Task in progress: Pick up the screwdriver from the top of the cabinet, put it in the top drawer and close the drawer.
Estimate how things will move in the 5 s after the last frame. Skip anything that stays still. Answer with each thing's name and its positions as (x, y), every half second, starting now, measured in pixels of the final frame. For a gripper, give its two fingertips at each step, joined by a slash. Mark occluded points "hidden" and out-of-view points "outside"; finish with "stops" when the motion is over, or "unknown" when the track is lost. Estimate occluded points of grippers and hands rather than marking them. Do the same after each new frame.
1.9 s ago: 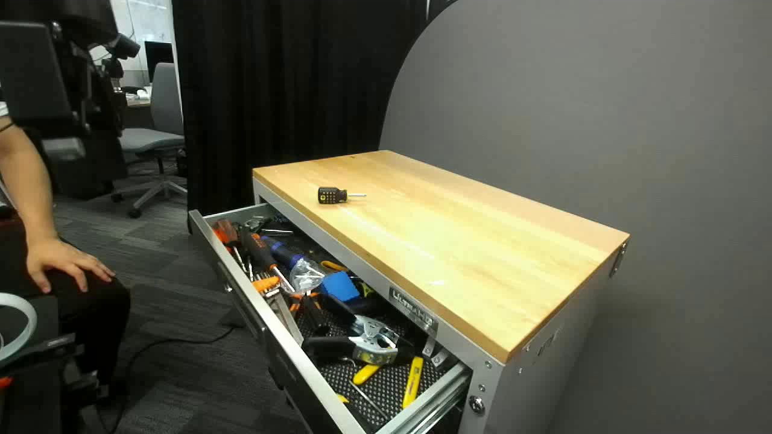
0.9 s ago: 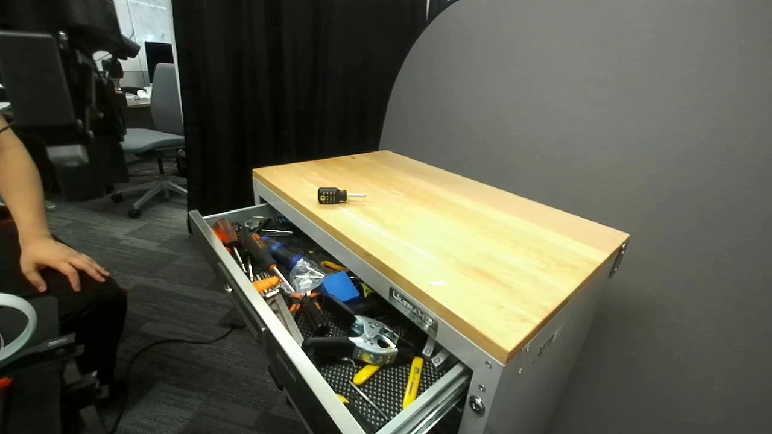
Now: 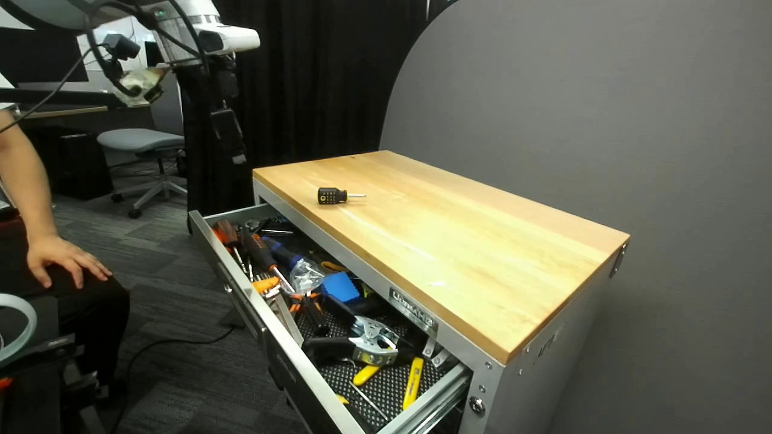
stubby black screwdriver: (337, 195) (337, 195) (337, 195) (337, 195) (337, 195) (337, 195) (310, 209) (282, 224) (257, 239) (261, 251) (264, 262)
gripper: (245, 176)/(240, 164) (293, 170)/(285, 158) (324, 178)/(316, 166) (340, 184)/(331, 173) (342, 191)/(335, 181) (342, 194)/(339, 190) (340, 197)/(337, 193) (308, 211)/(305, 207) (261, 241)/(258, 236) (264, 240)/(258, 237) (273, 241)/(262, 238)

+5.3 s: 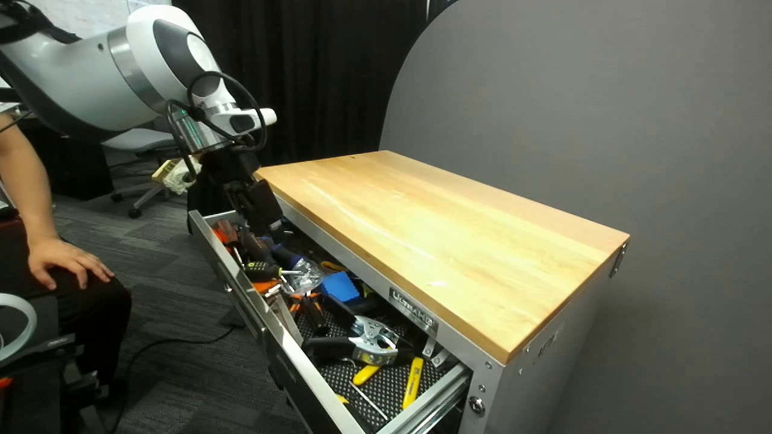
stubby black screwdriver: (267, 270) (264, 271) (262, 272) (262, 272) (267, 271) (275, 269) (291, 264) (308, 259) hidden hidden hidden
black metal tool drawer: (328, 311) (326, 312) (323, 313) (324, 313) (327, 312) (333, 311) (343, 308) (355, 305) (361, 302) (367, 299) (369, 299)
gripper: (281, 240)/(263, 235) (270, 285)/(255, 274) (224, 326)/(216, 302) (216, 325)/(211, 308) (230, 310)/(229, 308) (243, 313)/(242, 310) (265, 306)/(263, 303) (285, 299)/(283, 296) (300, 290)/(297, 288) (311, 283)/(309, 281) (321, 277)/(318, 275)

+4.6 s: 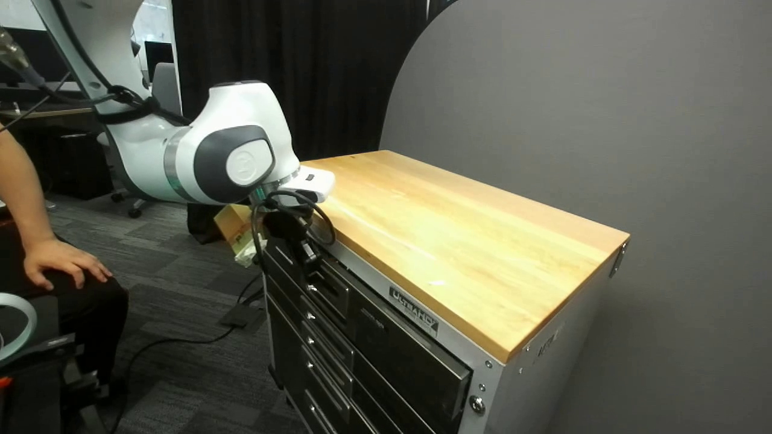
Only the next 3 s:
gripper: (313, 282)/(311, 280) (322, 275)/(320, 273) (323, 274)/(321, 273) (313, 252)/(310, 251) (274, 212)/(271, 210) (266, 190)/(261, 188) (274, 182)/(256, 175)

